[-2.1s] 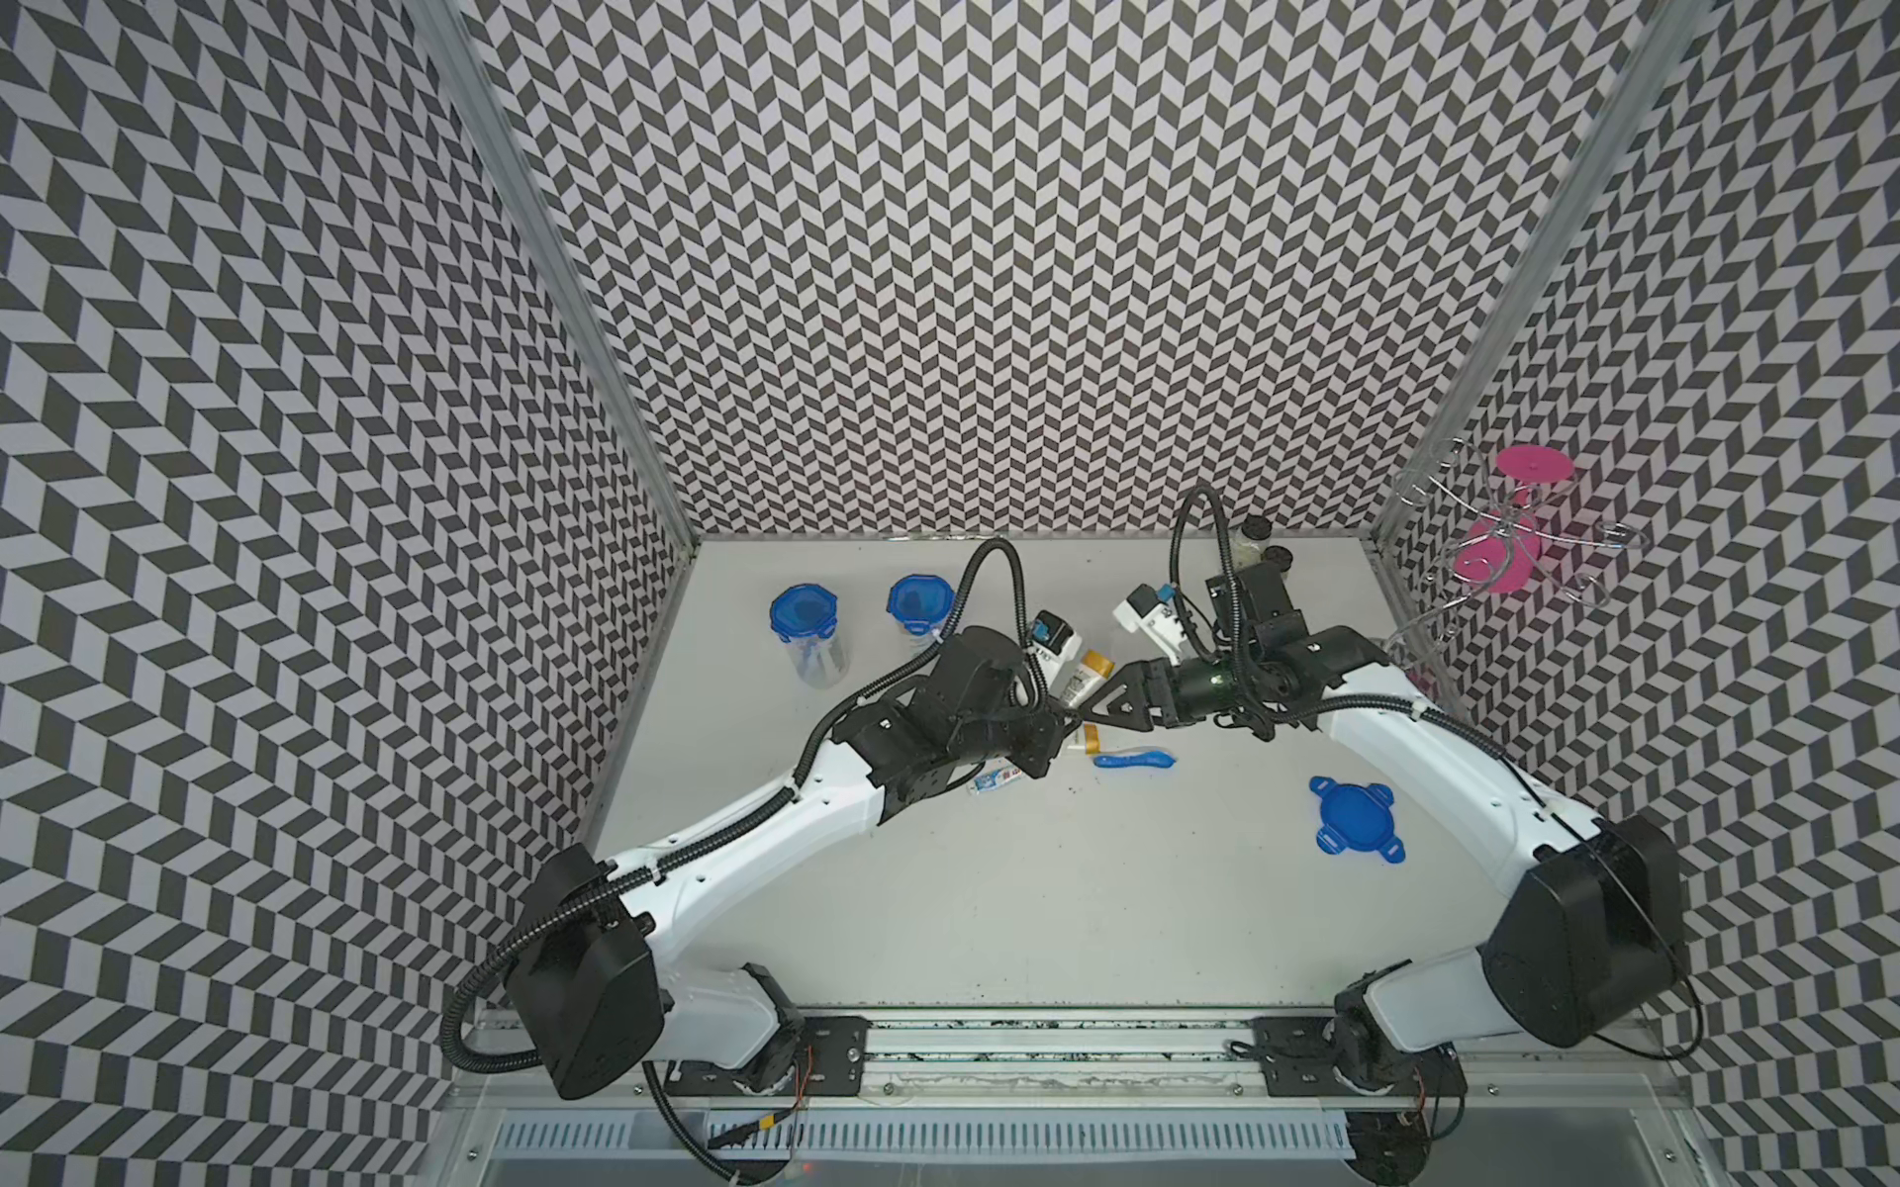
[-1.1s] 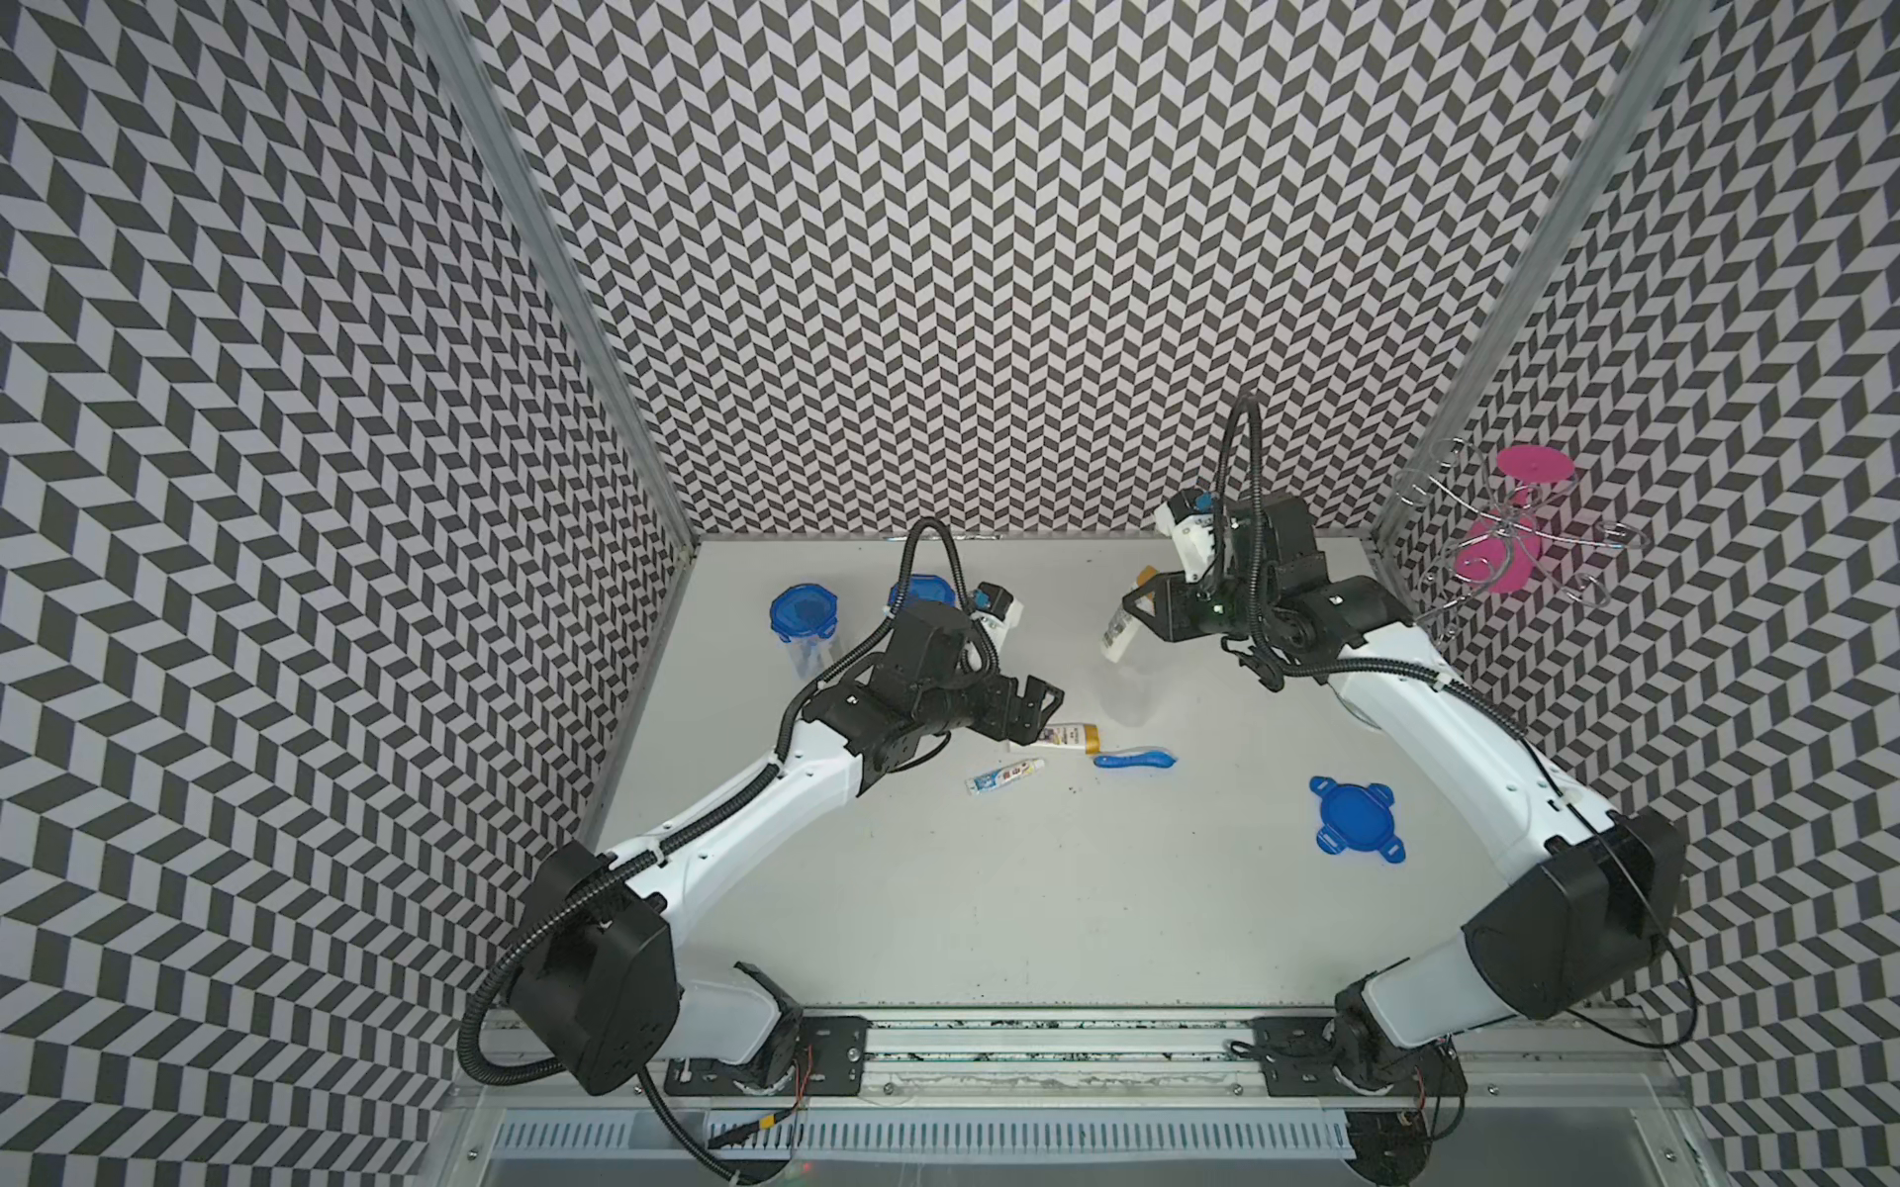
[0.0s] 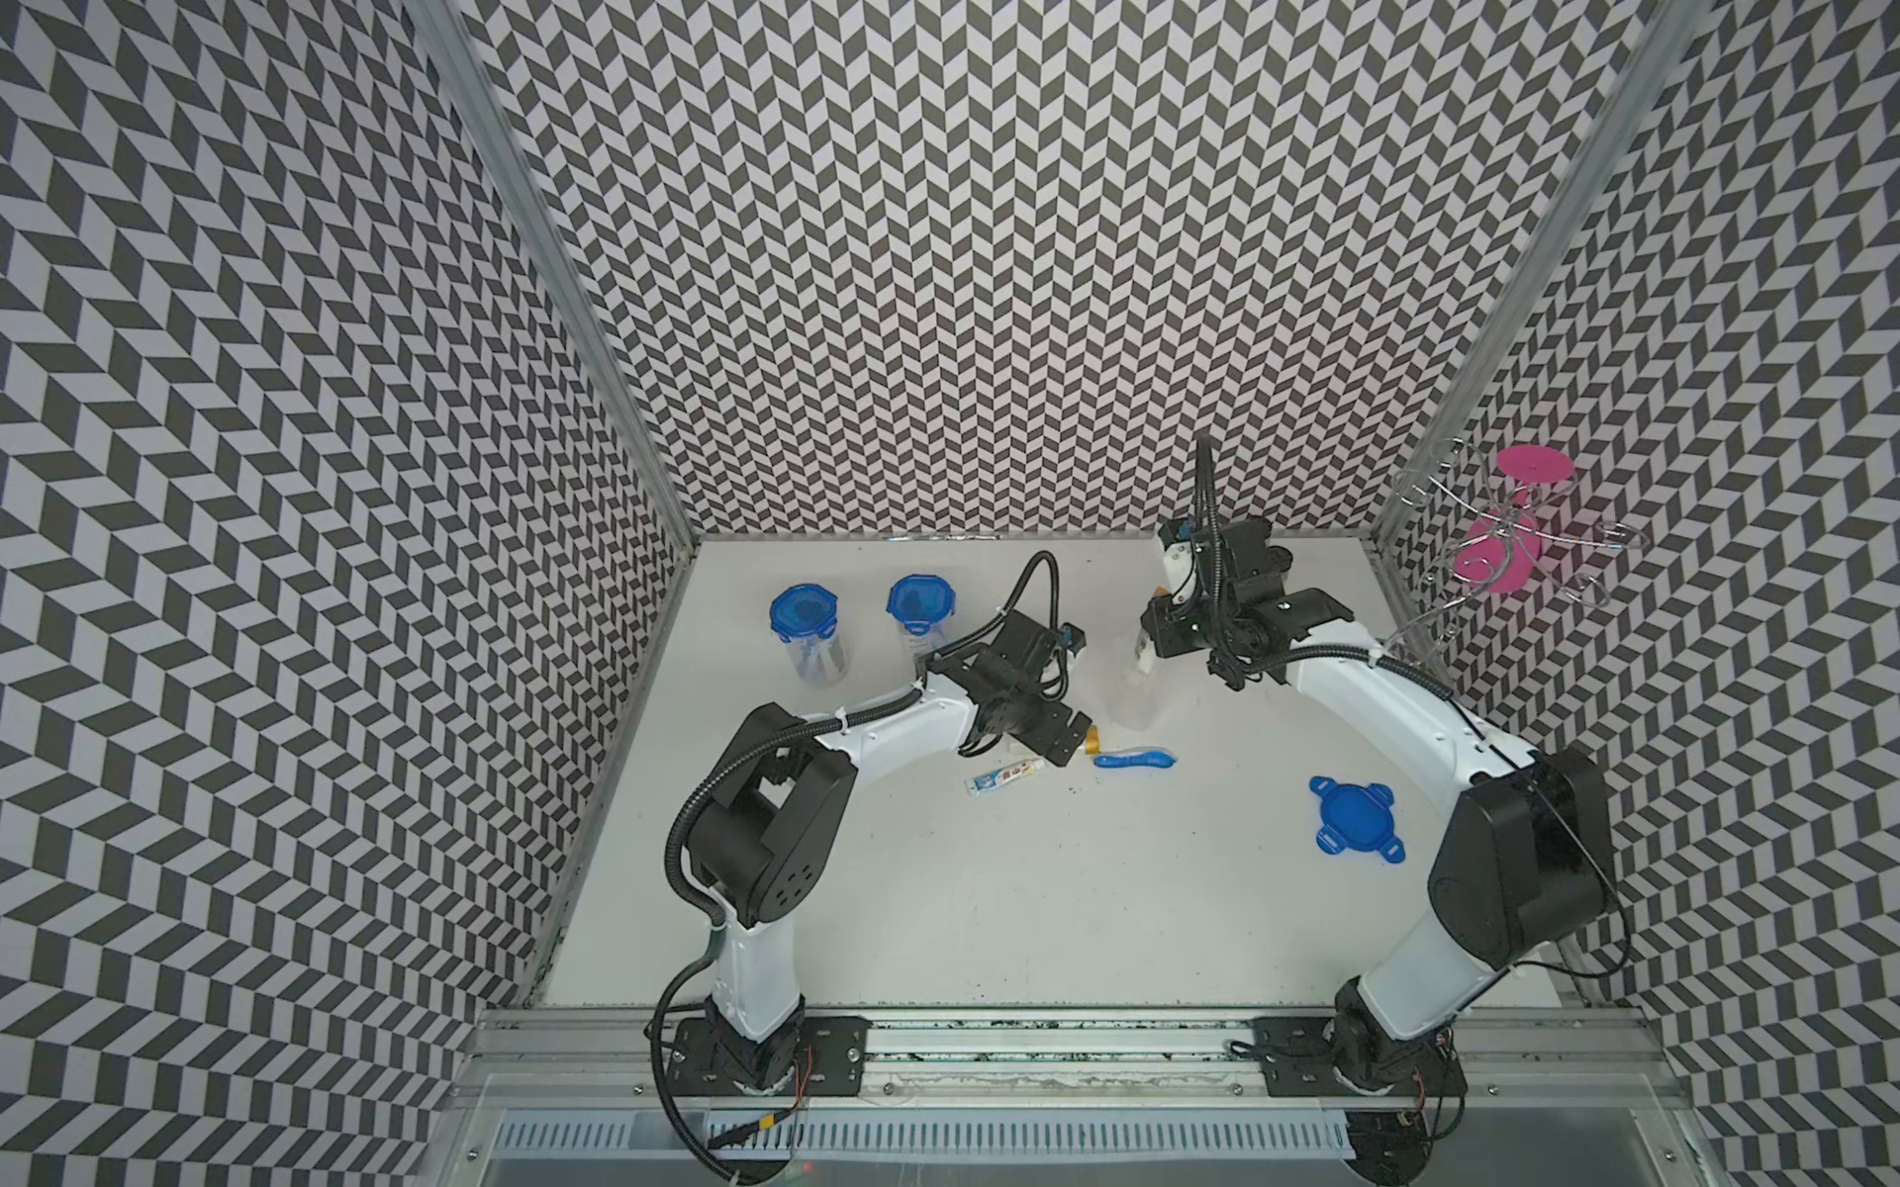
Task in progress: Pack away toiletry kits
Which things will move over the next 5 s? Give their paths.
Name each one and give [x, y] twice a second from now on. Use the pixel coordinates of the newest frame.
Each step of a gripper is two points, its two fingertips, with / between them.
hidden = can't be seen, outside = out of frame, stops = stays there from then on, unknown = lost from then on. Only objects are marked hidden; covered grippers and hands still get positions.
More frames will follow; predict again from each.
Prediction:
white bottle with orange cap: [1149, 644] [1144, 667] [1137, 694] stops
white bottle with orange cap: [1066, 736] [1066, 729] [1066, 725] [1053, 724] [1072, 694] [1107, 687] [1131, 661] [1148, 626] [1153, 619] [1152, 641] [1150, 669]
robot's left gripper: [1028, 700]/[1083, 738] [1028, 727]/[1070, 763] [1038, 740]/[1064, 762] [1023, 754]/[1044, 770] [1042, 706]/[1066, 721] [1088, 701]/[1111, 718] [1091, 703]/[1122, 727] [1009, 687]/[1065, 709] [986, 724]/[1041, 739] [975, 756]/[1026, 766] [973, 791]/[1010, 795]
robot's right gripper: [1144, 620]/[1160, 616] [1142, 636]/[1159, 632] [1136, 631]/[1164, 625] [1145, 630]/[1194, 622] [1110, 685]/[1147, 675] [1097, 682]/[1118, 676] [1103, 667]/[1109, 665] [1153, 581]/[1166, 579] [1152, 576]/[1166, 574] [1153, 601]/[1166, 599] [1150, 613]/[1167, 610]

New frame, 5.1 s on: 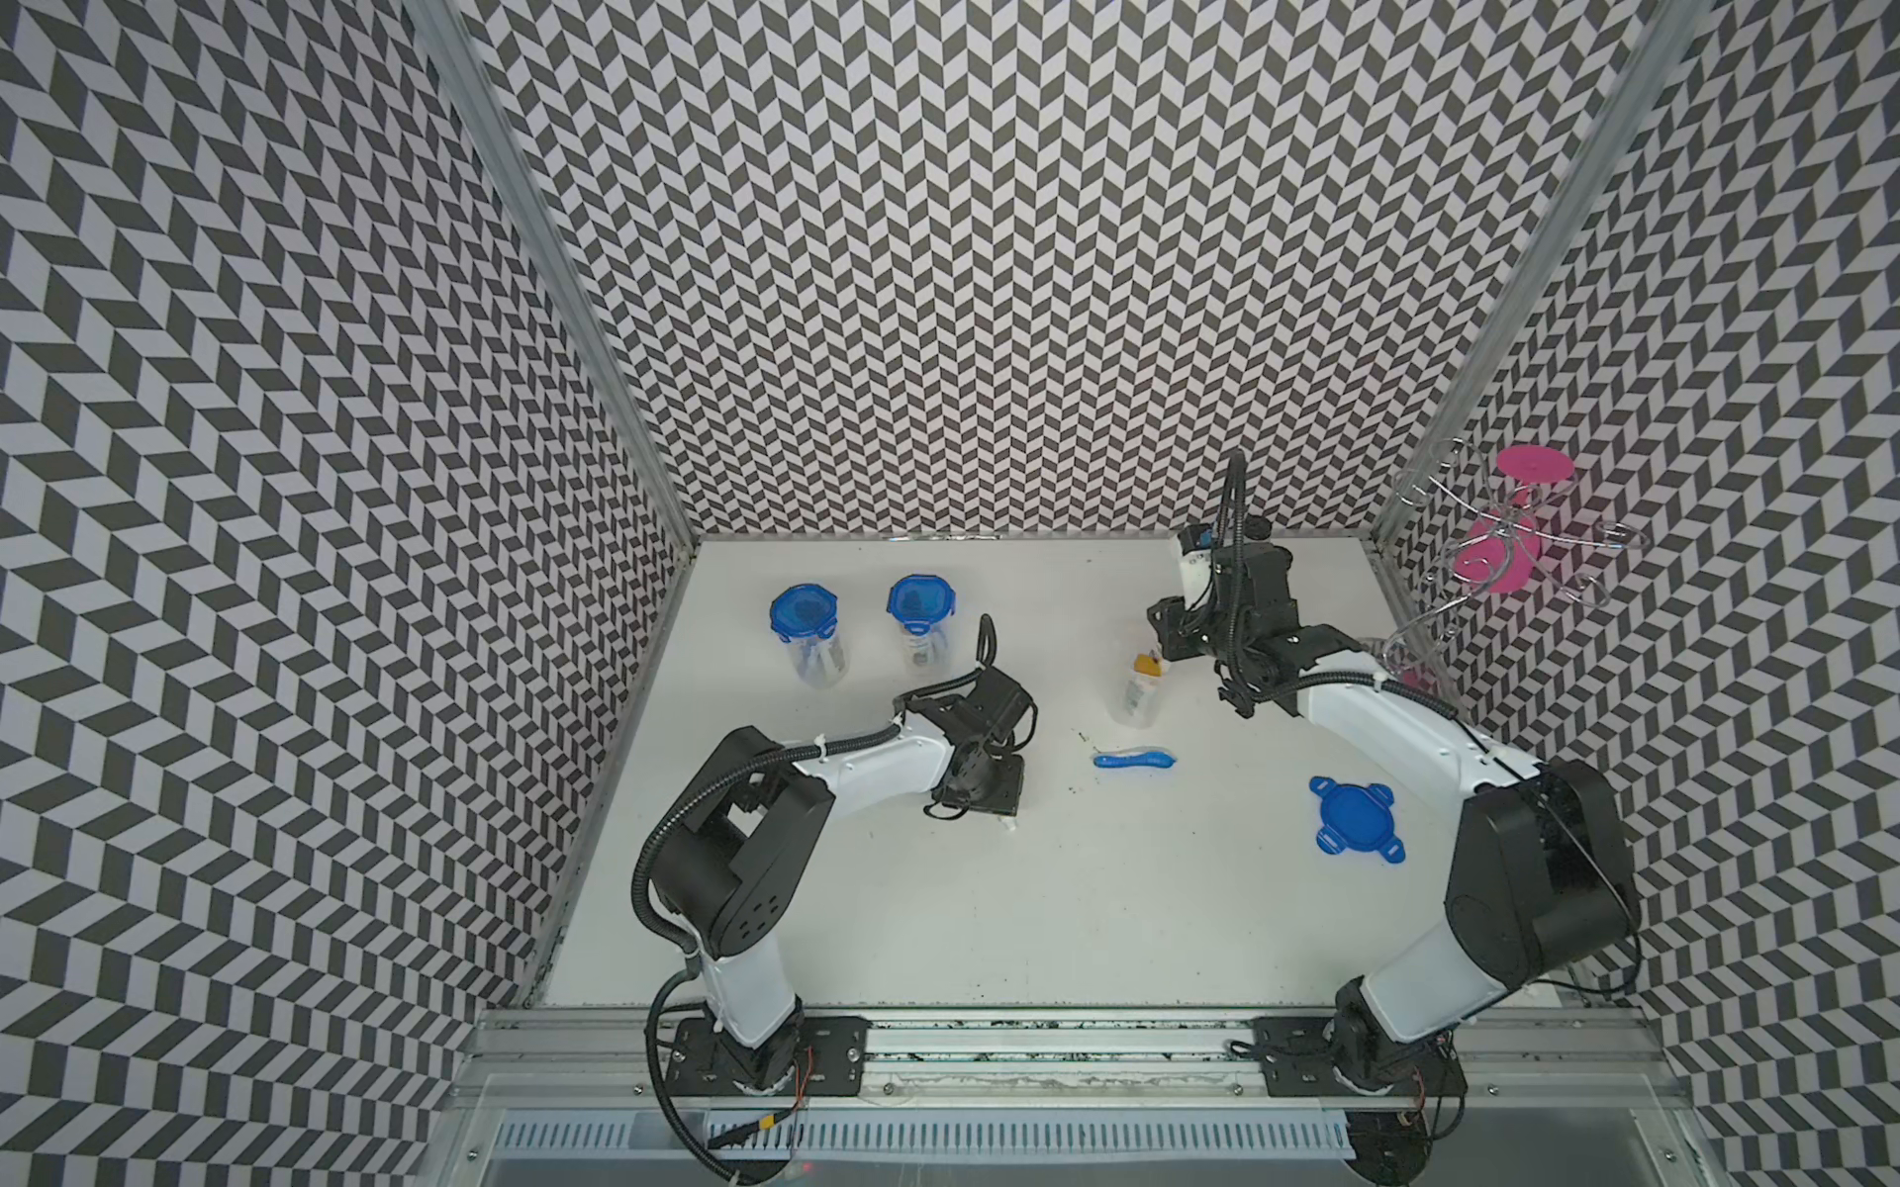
small toothpaste tube: [1001, 795] [1007, 775] [1021, 745] [1053, 746] [1086, 742] [1125, 655] [1149, 611] [1146, 650] [1138, 676] stops
robot's left gripper: [978, 796]/[1013, 801] [987, 809]/[994, 810] [1009, 771]/[1014, 772] [1063, 749]/[1066, 751] [1082, 766]/[1087, 770] [1034, 715]/[1085, 739] [1027, 720]/[1078, 743] [1041, 722]/[1087, 745] [1078, 731]/[1118, 757] [1090, 745]/[1127, 771] [1098, 744]/[1133, 770]
robot's right gripper: [1148, 613]/[1169, 609] [1145, 619]/[1176, 613] [1124, 698]/[1156, 689] [1091, 750]/[1103, 738] [1086, 729]/[1087, 727] [1130, 609]/[1132, 608] [1154, 580]/[1157, 579] [1152, 617]/[1155, 616] [1144, 626]/[1157, 623] [1147, 626]/[1171, 620] [1186, 633]/[1213, 633]

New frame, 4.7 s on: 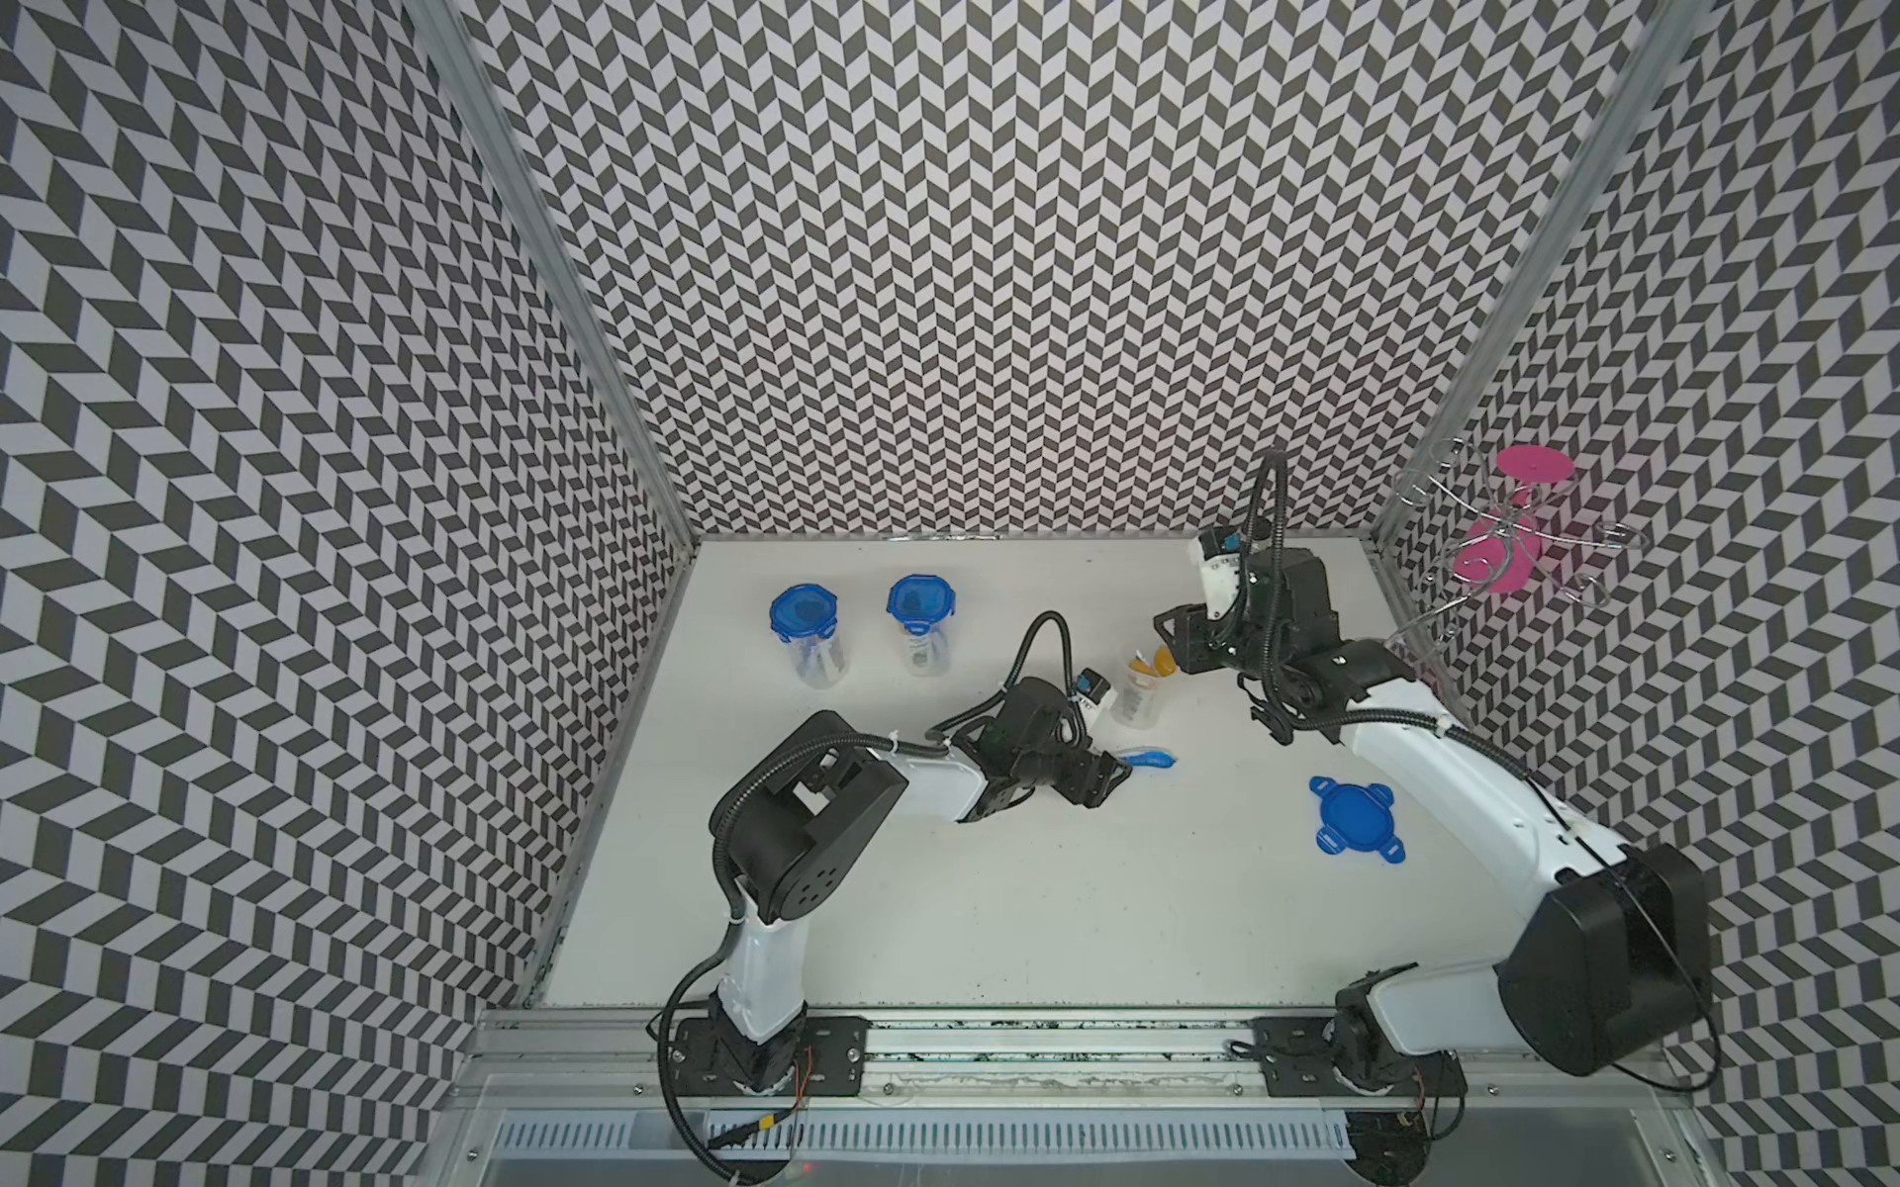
blue folding toothbrush: [1134, 760] [1135, 761] [1136, 762] [1131, 770] [1116, 789] [1093, 719] [1095, 704] [1105, 688] [1130, 644] [1156, 630] [1144, 662]
robot's left gripper: [1092, 743]/[1130, 771] [1106, 750]/[1136, 773] [1121, 767]/[1144, 785] [1117, 765]/[1125, 772] [1095, 794]/[1105, 801] [1063, 719]/[1073, 725] [1080, 711]/[1089, 718] [1089, 716]/[1098, 723] [1048, 698]/[1093, 722] [1032, 702]/[1078, 723] [1020, 695]/[1067, 716]
robot's right gripper: [1157, 621]/[1183, 616] [1202, 637]/[1228, 639] [1216, 640]/[1241, 643] [1212, 642]/[1247, 646] [1212, 648]/[1254, 654] [1137, 700]/[1159, 700] [1103, 696]/[1114, 695] [1098, 692]/[1099, 692] [1133, 607]/[1143, 605] [1156, 604]/[1168, 602] [1143, 632]/[1170, 627]

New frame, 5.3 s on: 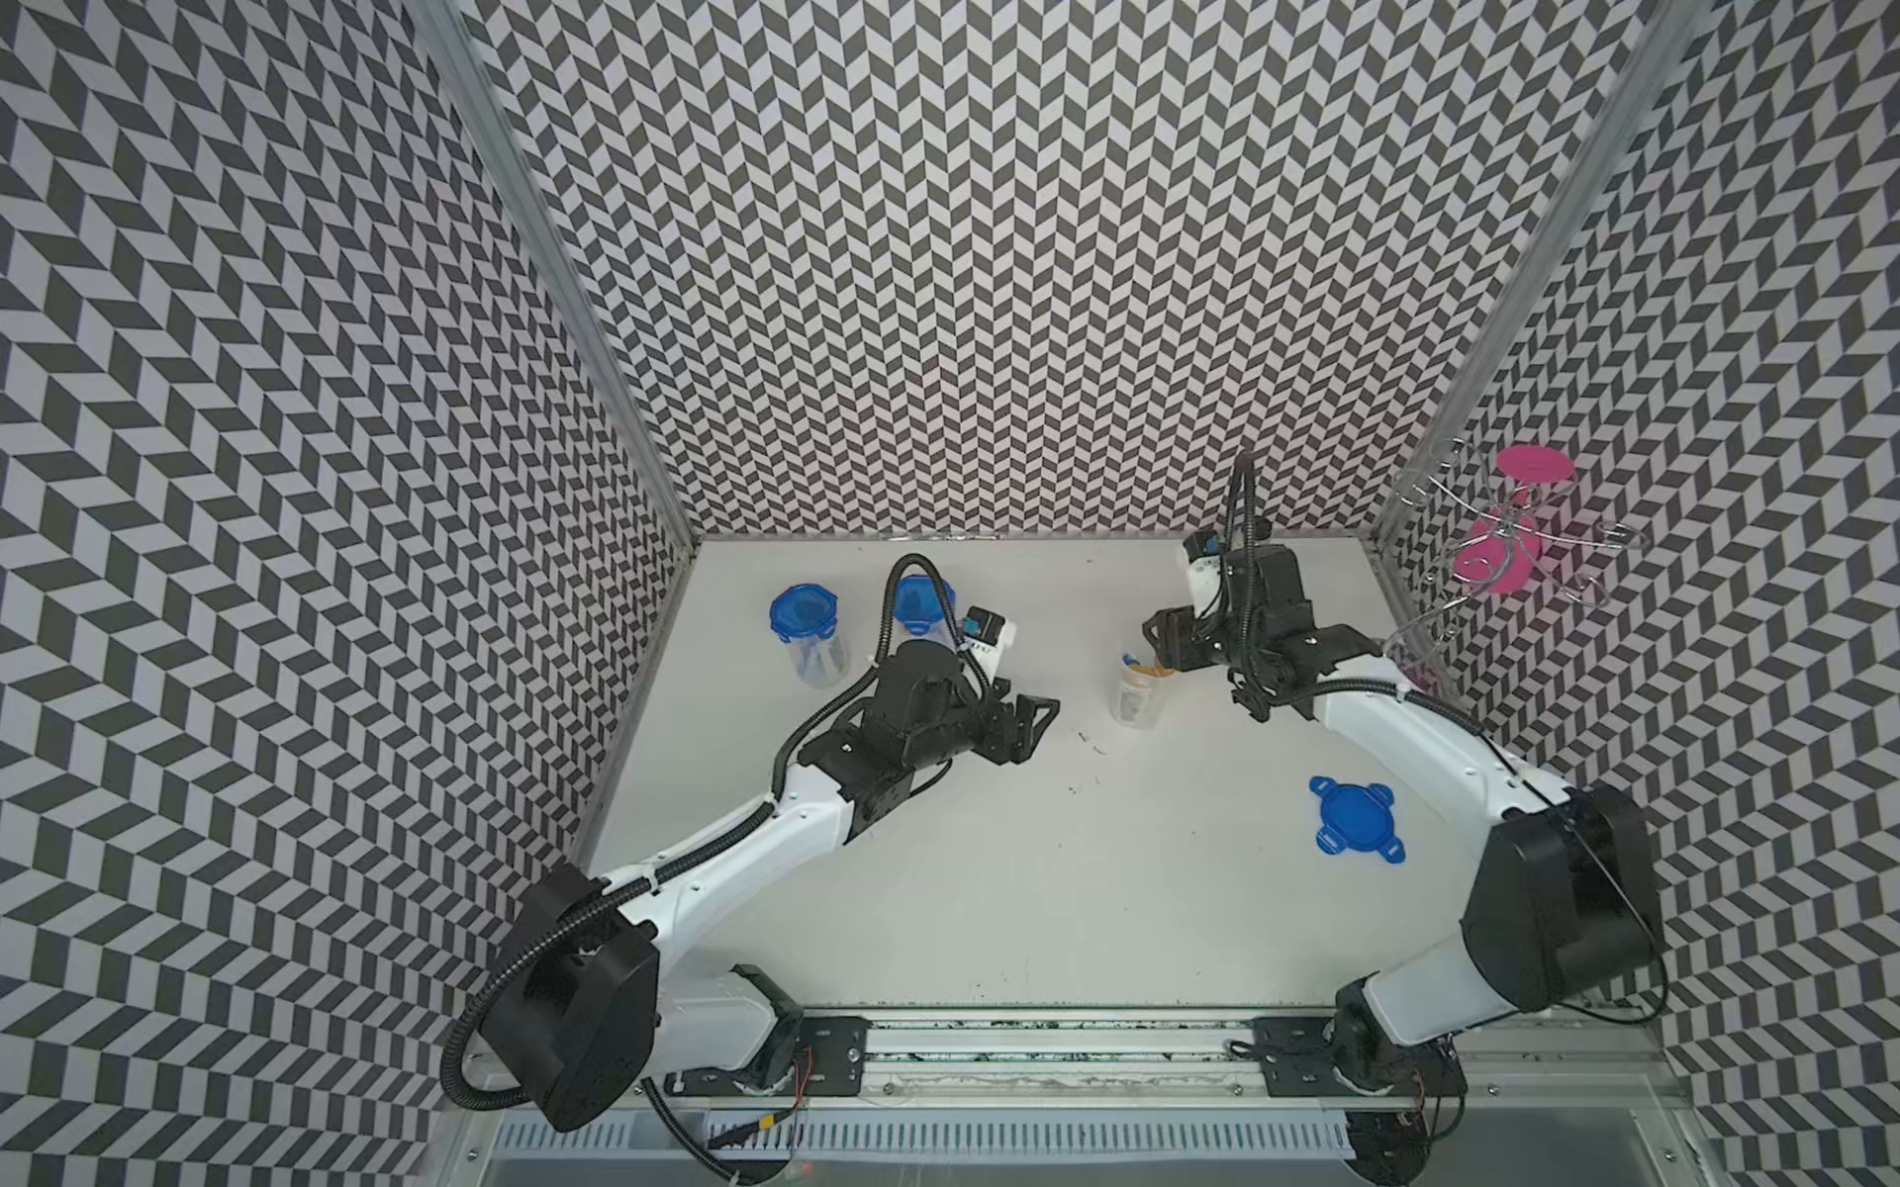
blue lid with tabs: [1357, 819] [1357, 819] [1357, 819] [1333, 819] [1272, 840] [1252, 850] [1235, 862] [1216, 876] [1205, 881] [1202, 881] [1191, 866]
robot's right gripper: [1144, 629]/[1186, 620] [1297, 692]/[1354, 724] [1347, 756]/[1397, 802] [1324, 765]/[1371, 809] [1233, 778]/[1283, 811] [1223, 787]/[1276, 818] [1205, 818]/[1260, 845] [1177, 854]/[1249, 876] [1160, 869]/[1236, 872] stops

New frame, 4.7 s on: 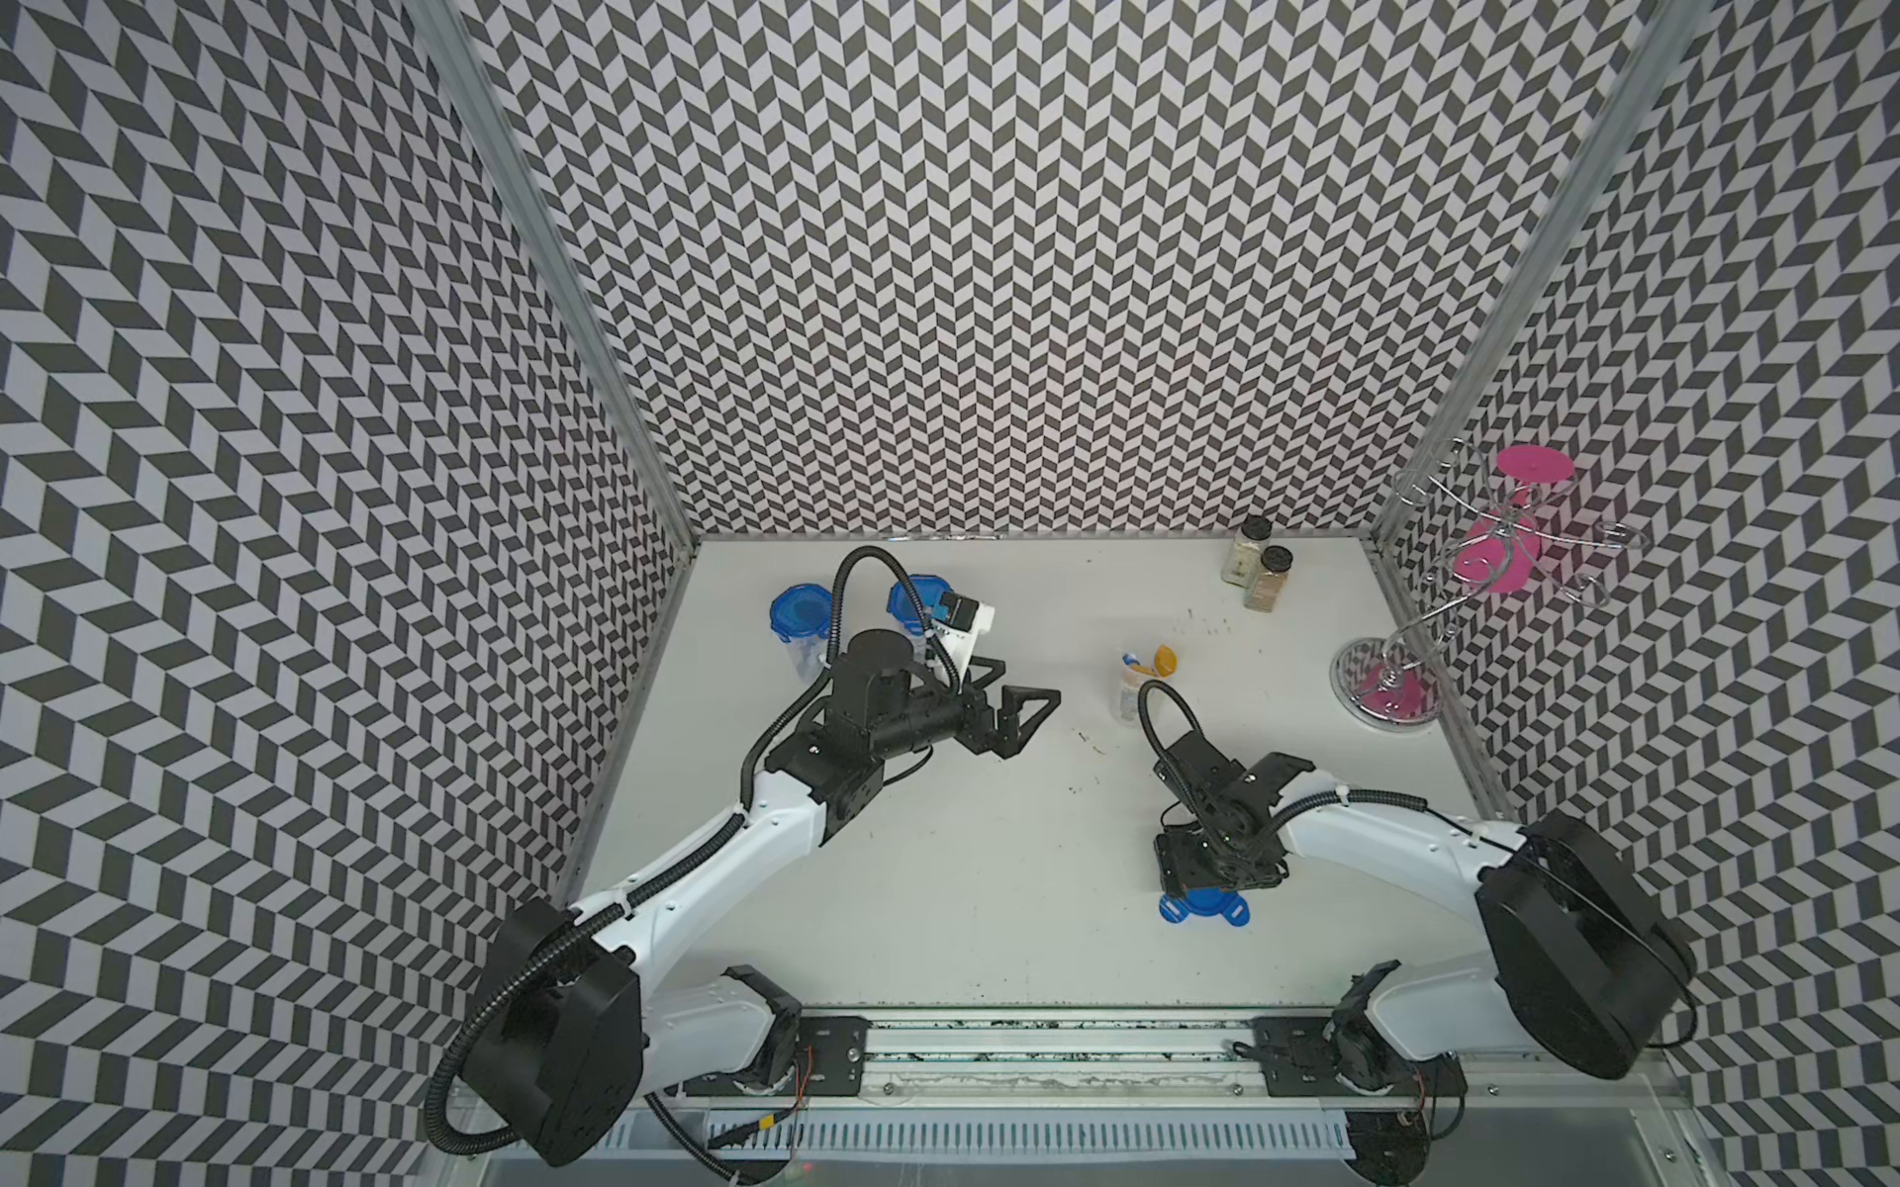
blue lid with tabs: [1202, 881] [1187, 837] [1175, 722] [1147, 638] [1152, 638] stops
robot's left gripper: [1005, 667]/[1058, 696] [986, 670]/[1044, 695] [962, 671]/[1023, 691] [956, 651]/[1020, 670] stops
robot's right gripper: [1168, 886]/[1234, 879] [1144, 828]/[1208, 820] [1166, 729]/[1237, 715] [1113, 641]/[1174, 613] [1125, 646]/[1182, 619] stops

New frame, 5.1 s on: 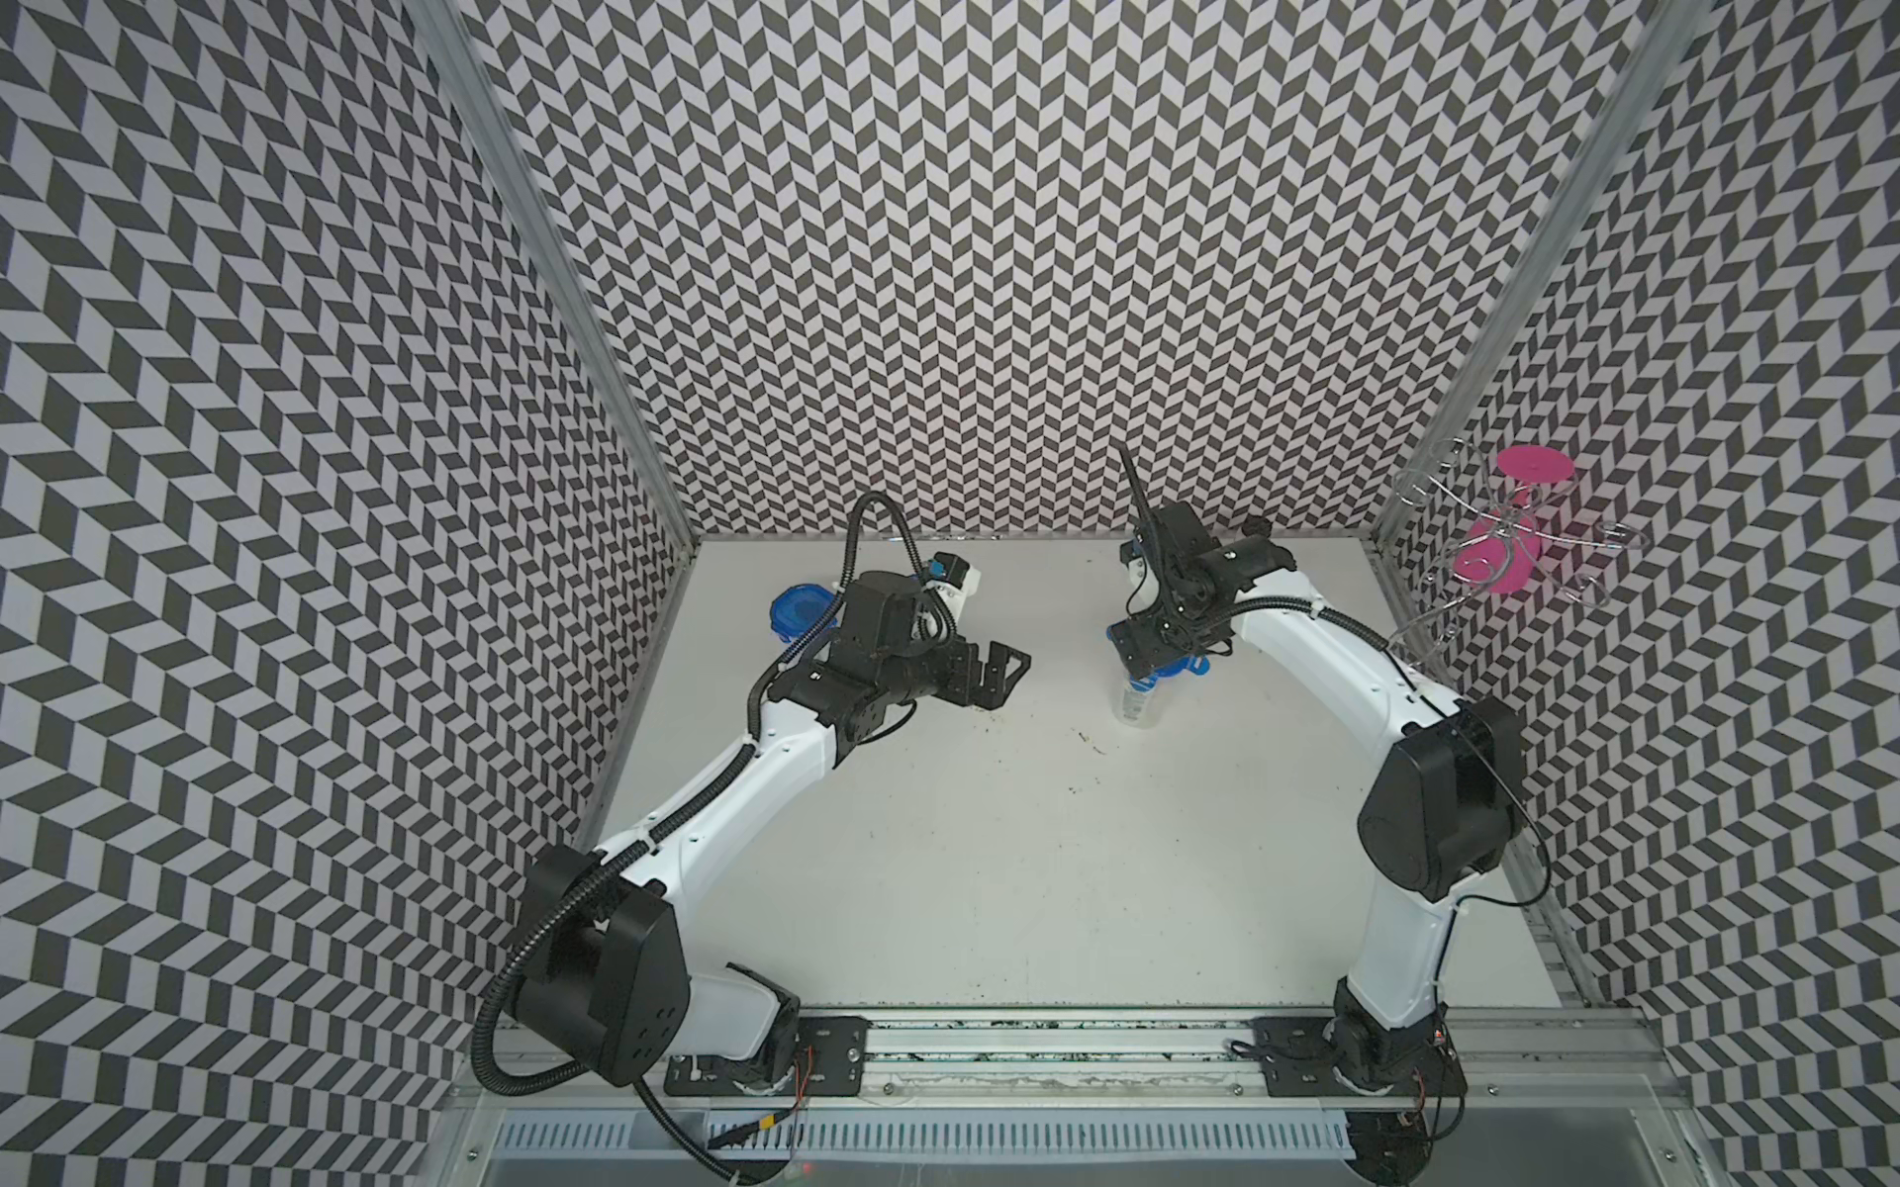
robot's left gripper: [965, 643]/[1027, 661] [969, 637]/[1031, 655] [1011, 624]/[1076, 642] [1074, 608]/[1136, 621] [1087, 616]/[1147, 628] [1098, 627]/[1155, 639] [1100, 632]/[1149, 641] [1105, 642]/[1141, 649] [1117, 654]/[1138, 657] stops
robot's right gripper: [1131, 658]/[1193, 630] [1127, 660]/[1193, 631] [1139, 647]/[1208, 626] [1190, 649]/[1244, 654] [1185, 638]/[1219, 643] [1186, 648]/[1209, 652] [1175, 650]/[1192, 651] [1175, 645]/[1192, 646] [1174, 643]/[1193, 644] [1170, 637]/[1188, 638] [1164, 630]/[1180, 631]

